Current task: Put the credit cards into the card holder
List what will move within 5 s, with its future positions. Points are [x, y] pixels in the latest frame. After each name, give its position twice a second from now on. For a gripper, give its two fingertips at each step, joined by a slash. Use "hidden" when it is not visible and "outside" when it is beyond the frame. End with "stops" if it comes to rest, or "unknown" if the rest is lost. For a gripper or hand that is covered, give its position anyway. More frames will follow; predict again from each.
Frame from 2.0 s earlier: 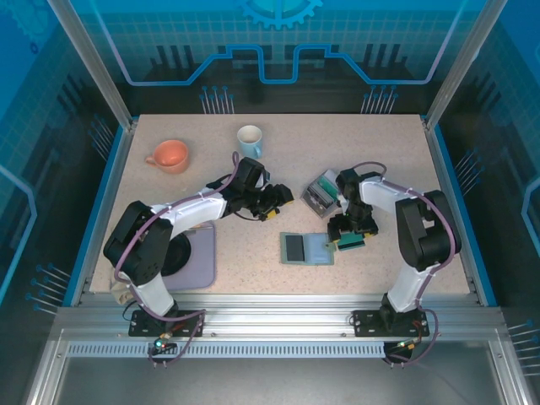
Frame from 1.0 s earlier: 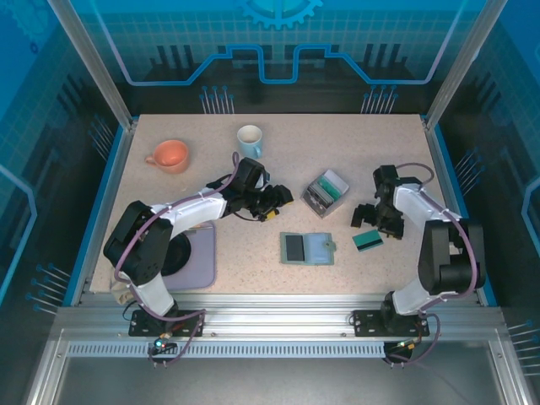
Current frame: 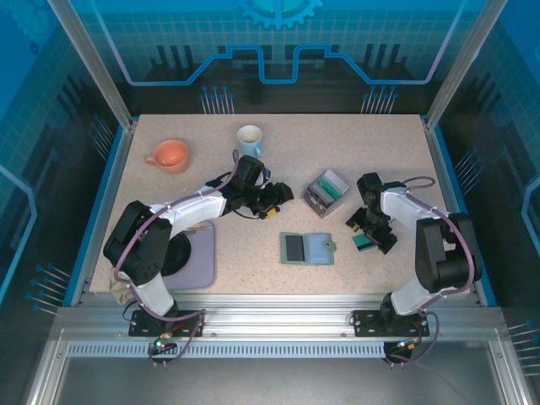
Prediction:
teal credit card with black stripe: [367, 240] [367, 240] [358, 239] [349, 239] stops
robot's right gripper: [357, 231]/[379, 249] [355, 231]/[374, 249] [352, 233]/[365, 245] [337, 237]/[353, 245] [337, 237]/[358, 247] [337, 239]/[353, 250] [338, 238]/[351, 247] [339, 236]/[355, 245] [343, 232]/[364, 246] [341, 233]/[359, 247] [342, 234]/[357, 245]

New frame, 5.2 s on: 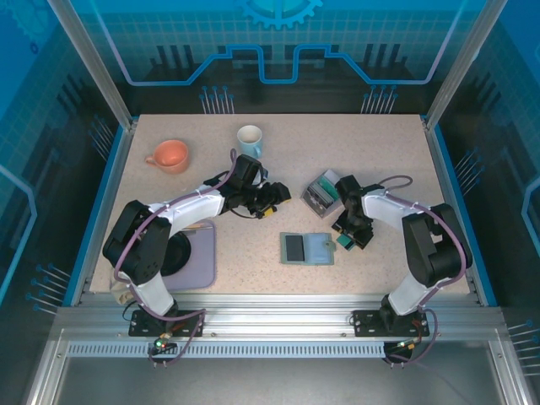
teal credit card with black stripe: [349, 237] [347, 237] [347, 238] [346, 237] [345, 236] [346, 233] [343, 230] [323, 231] [312, 241] stops
robot's left gripper: [276, 209]/[289, 200] [276, 209]/[289, 200] [276, 209]/[289, 200] [276, 209]/[289, 200] [276, 209]/[289, 200] [275, 209]/[289, 200] [276, 209]/[289, 200] [281, 208]/[293, 198] [288, 216]/[297, 209] [289, 220]/[294, 216] [295, 231]/[297, 230]
robot's right gripper: [341, 233]/[356, 244] [339, 234]/[355, 243] [335, 234]/[357, 244] [334, 234]/[355, 245] [336, 235]/[352, 244] [336, 236]/[352, 243] [339, 230]/[355, 236] [317, 234]/[334, 235] [304, 244]/[322, 241] [305, 246]/[322, 244] [308, 245]/[323, 246]

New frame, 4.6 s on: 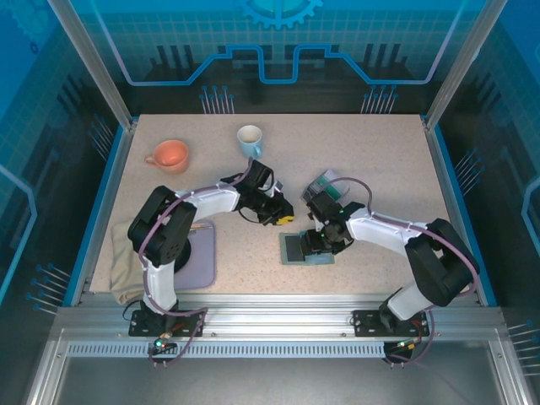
teal credit card with black stripe: [310, 242] [310, 243] [310, 243] [309, 243] [307, 243] [307, 240] [308, 235] [308, 223] [308, 218] [309, 215] [309, 213]
robot's left gripper: [291, 221]/[294, 219] [296, 234]/[297, 233] [301, 242]/[302, 241] [297, 242]/[300, 240] [297, 243]/[299, 241] [296, 243]/[299, 241] [295, 232]/[303, 228] [300, 217]/[307, 208] [299, 216]/[306, 207] [300, 215]/[305, 209] [302, 209]/[302, 209]
robot's right gripper: [307, 251]/[323, 249] [310, 245]/[322, 246] [309, 243]/[321, 245] [310, 243]/[319, 245] [310, 244]/[316, 245] [314, 242]/[315, 242] [315, 237]/[315, 237] [317, 223]/[317, 223] [317, 218]/[317, 218] stops

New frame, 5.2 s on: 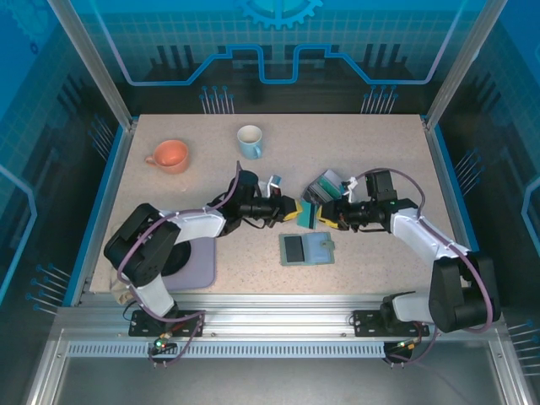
teal credit card with black stripe: [308, 214] [304, 235] [299, 246] [303, 247] [308, 247] [313, 247] [315, 246] [315, 246] [314, 248] stops
robot's left gripper: [301, 210]/[301, 210] [297, 229]/[298, 229] [294, 241]/[294, 241] [296, 243]/[296, 243] [300, 243]/[300, 243] [306, 243]/[307, 243] [308, 244]/[311, 241] [306, 247]/[306, 247] [299, 247]/[300, 247] [292, 248]/[294, 248] [289, 228]/[295, 226]
robot's right gripper: [317, 216]/[320, 219] [318, 242]/[339, 243] [322, 246]/[338, 245] [324, 245]/[334, 245] [324, 245]/[333, 246] [323, 245]/[331, 247] [324, 245]/[331, 247] [324, 244]/[331, 247] [325, 244]/[335, 247] [343, 247]/[356, 250] [334, 188]/[341, 189]

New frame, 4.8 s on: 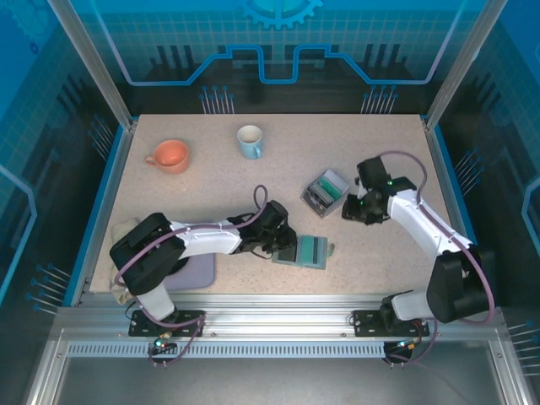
teal credit card with black stripe: [329, 187] [329, 187] [329, 187] [330, 189] [331, 189] [319, 250] [324, 255] [325, 254] [324, 251] [319, 244] [318, 240]
robot's left gripper: [290, 242]/[294, 241] [284, 220]/[292, 216] [280, 222]/[288, 217] [279, 222]/[287, 217] [275, 224]/[284, 219] [267, 235]/[279, 229] [268, 243]/[280, 237] [271, 247]/[280, 242] [273, 248]/[280, 245] [276, 250]/[282, 248] [278, 247]/[282, 245]
robot's right gripper: [347, 216]/[355, 218] [324, 188]/[332, 186] [321, 191]/[328, 189] [326, 191]/[327, 191] [332, 180]/[332, 180] [317, 244]/[317, 244] [326, 251]/[326, 251] [328, 248]/[328, 248] [324, 250]/[324, 250] [320, 244]/[320, 244] [313, 240]/[313, 240]

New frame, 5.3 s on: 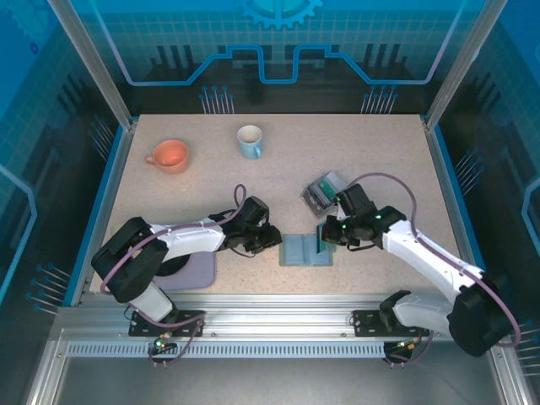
teal credit card with black stripe: [322, 238] [315, 243] [307, 247] [299, 248] [293, 248] stops
robot's left gripper: [272, 244]/[279, 241] [271, 249]/[282, 244] [276, 249]/[284, 245] [277, 249]/[282, 247] [277, 249]/[282, 247] [275, 248]/[281, 246] [268, 242]/[278, 238] [264, 232]/[278, 226] [273, 224]/[286, 217] stops
robot's right gripper: [324, 236]/[324, 236] [316, 246]/[316, 246] [310, 246]/[310, 246] [304, 246]/[304, 246] [294, 245]/[296, 246] [302, 239]/[315, 242] [320, 208]/[333, 209] [317, 194]/[327, 191] [311, 195]/[321, 190] [315, 194]/[323, 189] [318, 192]/[323, 189]

